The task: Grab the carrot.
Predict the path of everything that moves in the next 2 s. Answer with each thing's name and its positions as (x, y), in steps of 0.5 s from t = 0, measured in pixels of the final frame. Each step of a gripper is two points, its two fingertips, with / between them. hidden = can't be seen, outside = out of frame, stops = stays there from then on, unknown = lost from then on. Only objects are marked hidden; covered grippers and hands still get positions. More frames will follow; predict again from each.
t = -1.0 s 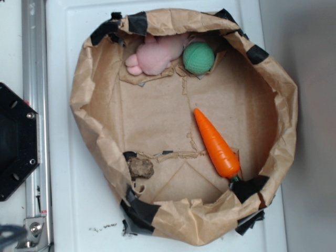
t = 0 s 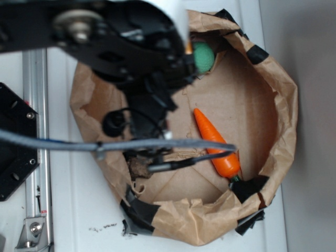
robot's right gripper: (149, 74)/(155, 136) (203, 108)/(192, 157) (220, 134)/(206, 178) (227, 144)/(218, 181) (212, 117)/(210, 156)

